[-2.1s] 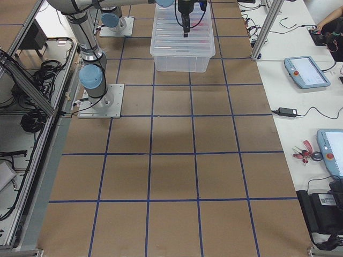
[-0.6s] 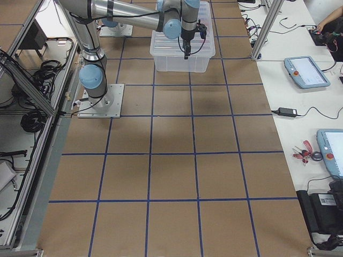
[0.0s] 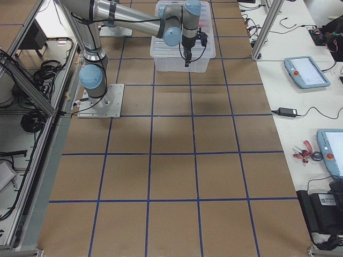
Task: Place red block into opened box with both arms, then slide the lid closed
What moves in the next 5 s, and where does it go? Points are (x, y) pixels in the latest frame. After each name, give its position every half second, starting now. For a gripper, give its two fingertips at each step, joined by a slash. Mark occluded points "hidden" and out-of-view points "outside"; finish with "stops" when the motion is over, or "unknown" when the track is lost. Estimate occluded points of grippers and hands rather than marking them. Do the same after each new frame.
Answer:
clear plastic box lid: (183, 29) (183, 34) (183, 38) (184, 41) (184, 45) stops
robot's left gripper: outside outside outside outside outside outside/(189, 0) (190, 2)/(190, 7) (189, 7)/(189, 12) (188, 10)/(188, 12) (192, 3)/(192, 5) outside
robot's right gripper: (185, 56)/(187, 66) (186, 63)/(188, 72) (187, 68)/(189, 77) (187, 72)/(189, 81) (188, 76)/(189, 86) (187, 77)/(189, 87) (187, 77)/(189, 87) (188, 74)/(189, 84) (190, 50)/(191, 60) (188, 35)/(188, 46) (187, 34)/(188, 45)

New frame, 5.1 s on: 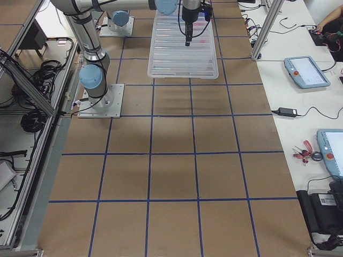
robot's left gripper: outside outside (190, 2)/(191, 4) (187, 9)/(187, 11) (185, 14)/(185, 16) (184, 18)/(184, 20) (182, 23)/(182, 25) (182, 21)/(182, 25) (184, 12)/(184, 18) outside/(188, 0) outside
robot's right gripper: (187, 34)/(187, 45) (188, 34)/(188, 45) (188, 34)/(188, 45) (188, 34)/(188, 45) (188, 34)/(188, 45) (187, 34)/(188, 45) (187, 34)/(188, 45) (187, 34)/(188, 45) (188, 35)/(189, 46) (188, 35)/(189, 46) (188, 45)/(190, 56)

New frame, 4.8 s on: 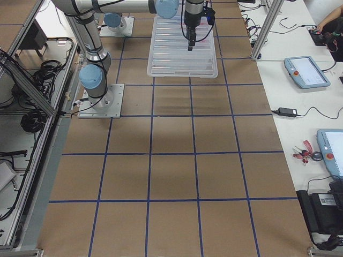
clear plastic box lid: (183, 46) (183, 46) (183, 44) (183, 42) (183, 39) (183, 32) (183, 29) stops
robot's right gripper: (188, 38)/(190, 49) (185, 66)/(187, 79) (180, 80)/(181, 93) (180, 78)/(181, 90) (181, 71)/(183, 83) (183, 61)/(185, 72) (183, 58)/(185, 69) (183, 57)/(184, 68) (186, 54)/(188, 64) (185, 36)/(187, 47) (183, 32)/(185, 43)

